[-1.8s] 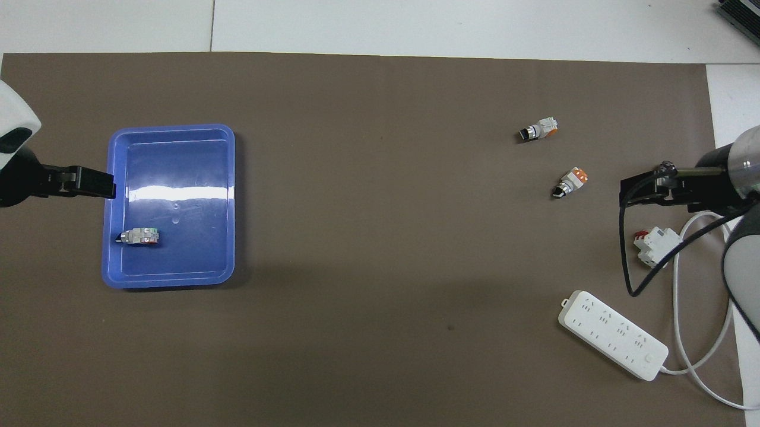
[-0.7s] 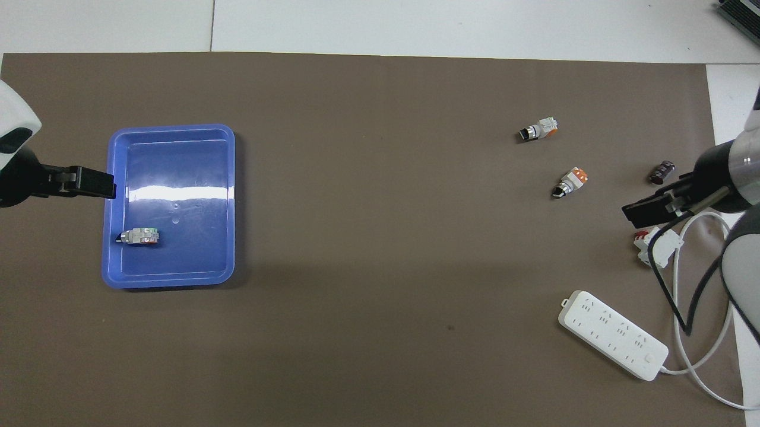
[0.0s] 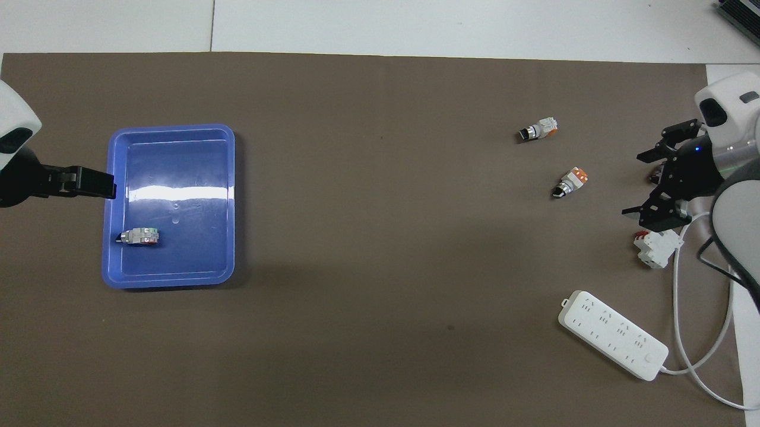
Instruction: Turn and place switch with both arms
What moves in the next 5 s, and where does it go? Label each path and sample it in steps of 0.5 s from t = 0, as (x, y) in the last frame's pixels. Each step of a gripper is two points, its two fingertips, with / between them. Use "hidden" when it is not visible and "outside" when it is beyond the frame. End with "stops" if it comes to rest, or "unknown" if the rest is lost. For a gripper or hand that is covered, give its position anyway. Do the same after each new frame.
robot's right gripper: (641, 161)/(628, 212) (611, 158)/(616, 206) (604, 148)/(615, 194) (599, 153)/(611, 196) (581, 159)/(599, 196) (578, 163)/(601, 194) (576, 157)/(598, 188) (569, 160)/(591, 191) (567, 167)/(587, 196) (569, 174)/(579, 189) (567, 175)/(576, 191)

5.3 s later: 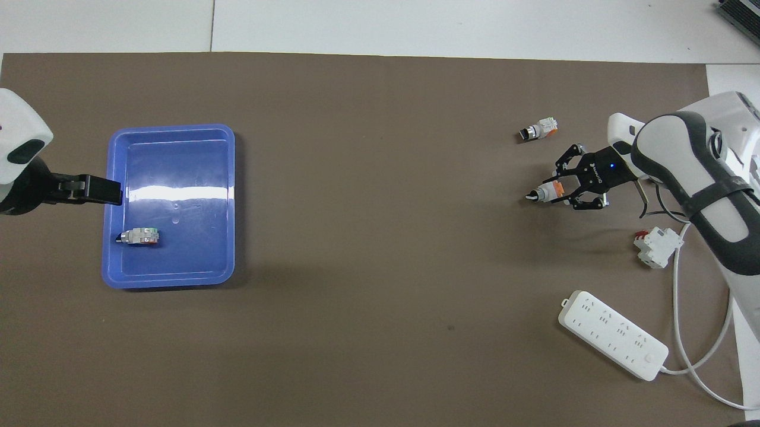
white and orange rotary switch: (546, 191) (500, 184) (447, 185) (385, 184) (353, 185) (335, 184) (338, 182) stops
robot's left gripper: (114, 197)/(52, 197) (148, 211)/(105, 215) (214, 208)/(179, 228) (283, 193)/(261, 222) (316, 177)/(306, 201) (318, 174)/(311, 189) (320, 170)/(314, 182) (319, 173)/(316, 178) (320, 173)/(317, 179) (319, 172)/(317, 178) (316, 166)/(316, 173)
robot's right gripper: (546, 184)/(553, 200) (498, 175)/(503, 194) (449, 177)/(454, 198) (388, 176)/(389, 200) (336, 178)/(333, 202) (338, 175)/(335, 199) (342, 172)/(338, 197) (342, 172)/(338, 197) (343, 173)/(339, 197) (343, 172)/(340, 197) (346, 167)/(342, 192)

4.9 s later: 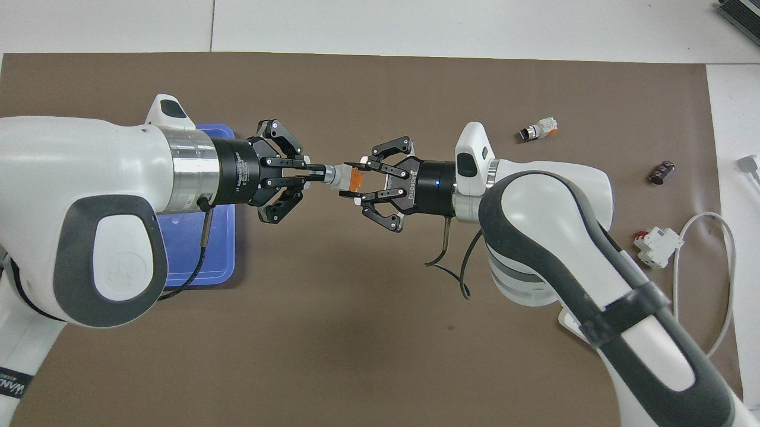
white and orange rotary switch: (340, 177) (337, 178) (335, 179) (335, 179) (302, 152) (288, 158) (233, 183) (193, 208) (174, 231) (189, 252) (194, 249)
robot's left gripper: (317, 167)/(317, 173) (313, 167)/(314, 173) (310, 168)/(313, 173) (309, 168)/(312, 173) (278, 148)/(282, 152) (267, 150)/(270, 156) (216, 173)/(214, 178) (177, 200)/(173, 204) (154, 216)/(149, 218) (157, 209)/(121, 219) (136, 205)/(77, 215)
robot's right gripper: (346, 167)/(342, 192) (344, 169)/(340, 193) (343, 170)/(339, 194) (342, 170)/(338, 195) (351, 160)/(344, 203) (372, 152)/(364, 207) (435, 151)/(431, 208) (499, 130)/(483, 185) (551, 116)/(518, 164) (586, 128)/(535, 148) (634, 138)/(579, 143)

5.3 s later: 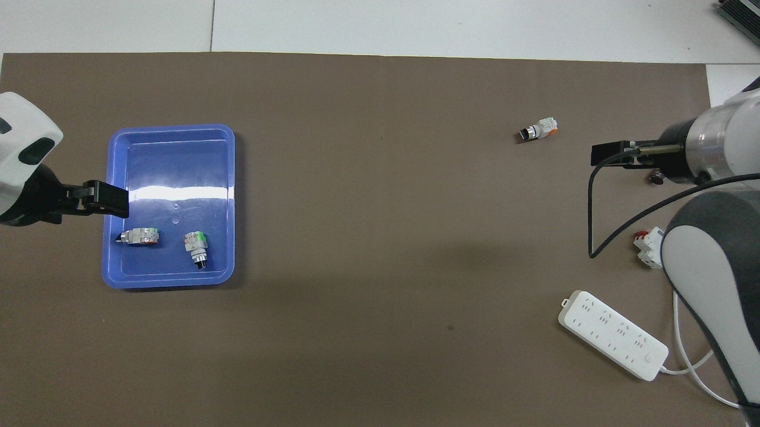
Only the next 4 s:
robot's left gripper: (121, 210)/(57, 216) (115, 207)/(50, 212) (115, 203)/(50, 209) (118, 200)/(55, 206) (122, 196)/(59, 202) stops
robot's right gripper: (653, 159)/(595, 158) (664, 197)/(603, 191) (672, 201)/(609, 195) (672, 200)/(609, 195) (672, 200)/(609, 195) (676, 200)/(614, 195) stops

